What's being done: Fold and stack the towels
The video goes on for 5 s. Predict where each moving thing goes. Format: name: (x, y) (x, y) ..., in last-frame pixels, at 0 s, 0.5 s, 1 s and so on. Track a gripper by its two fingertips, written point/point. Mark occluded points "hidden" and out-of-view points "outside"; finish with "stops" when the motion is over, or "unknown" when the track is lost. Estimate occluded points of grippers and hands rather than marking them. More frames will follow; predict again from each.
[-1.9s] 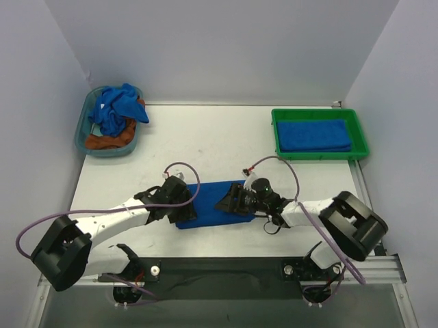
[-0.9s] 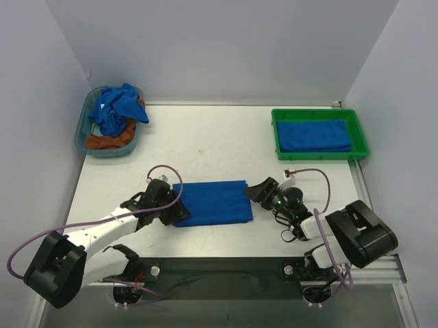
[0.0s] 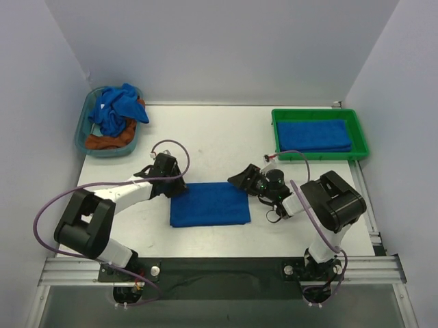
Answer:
folded blue towel: (209, 204) (208, 202) (207, 200) (201, 200) (194, 201) stops
robot's left gripper: (180, 192)/(188, 188) (179, 187)/(189, 182) (174, 184)/(186, 179) (170, 216)/(178, 212) (154, 210)/(170, 203) (197, 194)/(219, 201) (219, 210)/(235, 221) (222, 217)/(232, 225) (223, 218)/(224, 219) (221, 214)/(221, 215) (221, 213)/(222, 213)
robot's right gripper: (232, 182)/(240, 184) (242, 177)/(250, 179) (241, 183)/(248, 184) (240, 213)/(243, 214) (243, 208)/(248, 209) (266, 193)/(284, 200) (270, 199)/(288, 206) (269, 201)/(287, 208) (261, 202)/(276, 211) (240, 196)/(251, 209) (220, 193)/(229, 207)

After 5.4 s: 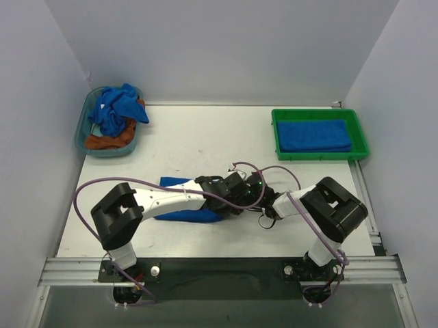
folded blue towel: (193, 200) (205, 187) (236, 157) (273, 138) (290, 134) (306, 131) (309, 133) stops
robot's left gripper: (224, 211)/(224, 211) (216, 203)/(237, 210) (166, 172)/(189, 171) (153, 186)/(175, 184) (154, 187)/(176, 184) (154, 189)/(176, 186) stops
robot's right gripper: (217, 199)/(221, 206) (228, 198)/(228, 198) (251, 148)/(252, 148) (288, 123)/(288, 123) (308, 122)/(309, 122) (326, 116)/(327, 116) (328, 119)/(329, 119) (335, 124)/(335, 124) (334, 123)/(348, 124) (312, 123)/(315, 124) (280, 122)/(280, 122)

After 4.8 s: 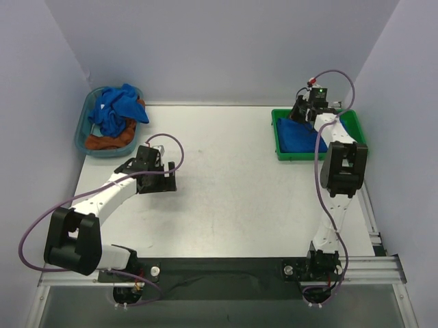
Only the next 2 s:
robot's left gripper: (155, 190)/(176, 188) (155, 190)/(176, 188) (149, 178)/(171, 175) (96, 171)/(123, 160) (93, 199)/(118, 186)
robot's right gripper: (287, 116)/(288, 116) (274, 123)/(277, 125) (295, 93)/(313, 98) (323, 151)/(351, 157) (318, 186)/(347, 190)

